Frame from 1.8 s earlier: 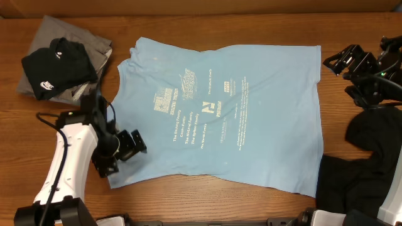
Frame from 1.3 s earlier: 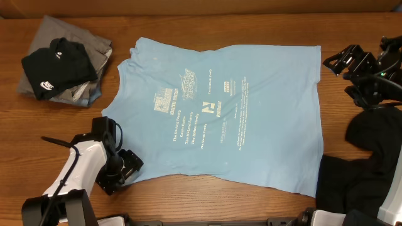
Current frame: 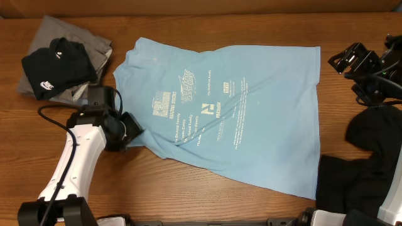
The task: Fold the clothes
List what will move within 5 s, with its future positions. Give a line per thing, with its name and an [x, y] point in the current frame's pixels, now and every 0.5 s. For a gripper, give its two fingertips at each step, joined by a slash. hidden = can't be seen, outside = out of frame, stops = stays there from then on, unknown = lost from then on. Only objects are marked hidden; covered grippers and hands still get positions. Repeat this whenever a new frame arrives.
light blue t-shirt: [221, 110] [221, 110] [221, 110] [221, 110] [220, 111] [219, 112] [219, 112] [218, 114] [214, 118] [214, 119] [217, 115]
robot's left gripper: [128, 142]/[140, 132] [148, 161]/[160, 158] [151, 152]/[157, 150] [153, 152]/[156, 151] [151, 171]/[151, 171] [155, 163]/[155, 163] [141, 172]/[160, 168] [156, 172]/[158, 172] [165, 200]/[175, 195] [152, 157]/[152, 157] [154, 129]/[154, 129]

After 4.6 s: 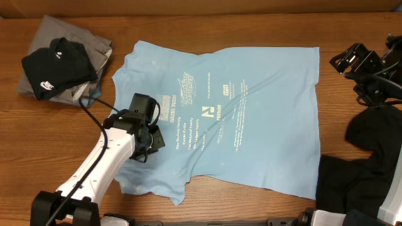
light blue t-shirt: [214, 119] [218, 114] [219, 114] [219, 113] [216, 115] [215, 116] [215, 116] [214, 116] [213, 116] [215, 114] [215, 114]
robot's left gripper: [151, 148]/[151, 148] [155, 111]/[155, 111] [149, 104]/[154, 102] [171, 158]/[180, 158] [177, 170]/[177, 170] [168, 157]/[179, 157] [146, 180]/[162, 179] [164, 182]/[164, 182] [154, 156]/[154, 156] [143, 155]/[155, 153] [139, 145]/[149, 143]

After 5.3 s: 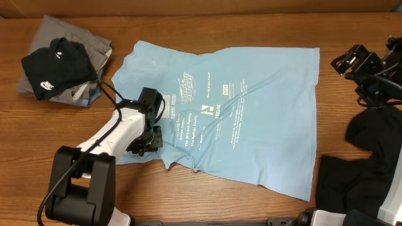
light blue t-shirt: [215, 114] [215, 114] [215, 114] [215, 114] [215, 114] [213, 116] [212, 117] [211, 117] [209, 117] [203, 118] [202, 118]
robot's left gripper: [141, 150]/[149, 149] [143, 151]/[143, 151] [140, 154]/[149, 153] [145, 153]/[145, 153] [144, 151]/[144, 151] [150, 182]/[150, 182] [138, 182]/[155, 183] [137, 131]/[137, 131] [130, 120]/[130, 120] [116, 93]/[118, 92] [120, 66]/[126, 64]
robot's right gripper: [332, 64]/[356, 89] [331, 65]/[356, 90] [331, 65]/[356, 90] [331, 65]/[356, 90] [331, 65]/[356, 90] [331, 65]/[356, 90] [332, 65]/[356, 89] [332, 64]/[356, 89] [329, 65]/[353, 89] [304, 74]/[330, 92] [295, 98]/[303, 104]

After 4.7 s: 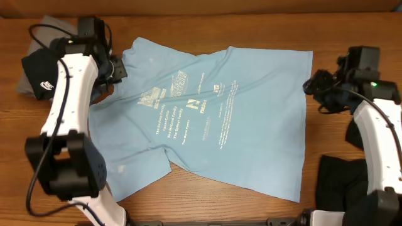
light blue t-shirt: [202, 118] [202, 118] [205, 114] [208, 111] [206, 112] [204, 113] [204, 113] [206, 112] [206, 110] [206, 107] [205, 104]
robot's left gripper: [114, 79]/[116, 78] [131, 73]/[137, 72] [130, 82]/[138, 81] [123, 99]/[129, 98] [141, 144]/[143, 144] [125, 148]/[126, 147] [136, 107]/[136, 107] [146, 88]/[146, 88] [148, 60]/[151, 59] [121, 59]/[134, 56] [84, 114]/[100, 105]
robot's right gripper: [304, 88]/[315, 96] [296, 106]/[297, 107] [316, 81]/[317, 83] [320, 56]/[327, 64] [311, 85]/[320, 95] [302, 97]/[314, 108] [300, 93]/[313, 104] [298, 93]/[311, 104] [294, 95]/[307, 106] [294, 108]/[311, 122] [285, 159]/[299, 172]

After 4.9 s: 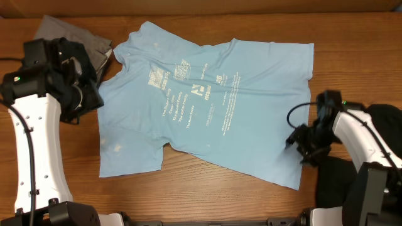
robot's left gripper: [88, 106]/[103, 99] [69, 137]/[84, 125] [80, 148]/[93, 138] [80, 147]/[93, 137] [80, 147]/[93, 137] [80, 147]/[93, 137] [89, 165]/[102, 153] [103, 173]/[104, 172] [91, 151]/[91, 151] [76, 162]/[76, 161] [82, 128]/[82, 128]
robot's right gripper: [286, 150]/[300, 163] [286, 171]/[294, 181] [285, 170]/[298, 185] [286, 179]/[296, 193] [288, 185]/[294, 194] [291, 191]/[291, 191] [303, 146]/[303, 146] [303, 145]/[303, 145] [324, 137]/[324, 137] [327, 149]/[328, 149] [322, 125]/[322, 125]

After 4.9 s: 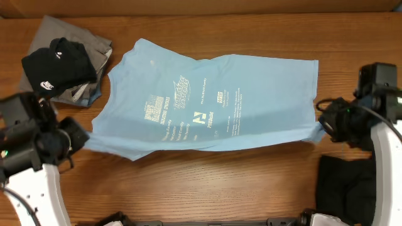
light blue t-shirt: [205, 102] [207, 100] [209, 99] [209, 99] [209, 99] [209, 99] [209, 99] [211, 100] [212, 101] [210, 109] [209, 120]
robot's left gripper: [76, 140]/[76, 140] [108, 98]/[108, 98] [111, 90]/[111, 90] [111, 91]/[111, 91] [100, 99]/[121, 92] [101, 139]/[122, 129] [104, 137]/[121, 129] [106, 135]/[119, 128] [96, 139]/[109, 132] [105, 143]/[105, 143] [89, 149]/[91, 147]
robot's right gripper: [324, 129]/[324, 129] [319, 117]/[320, 117] [328, 105]/[330, 107] [328, 110]/[328, 110] [319, 111]/[327, 120] [301, 139]/[312, 149] [302, 138]/[311, 147] [307, 147]/[308, 147] [309, 152]/[309, 152] [317, 153]/[317, 153] [324, 157]/[326, 159]

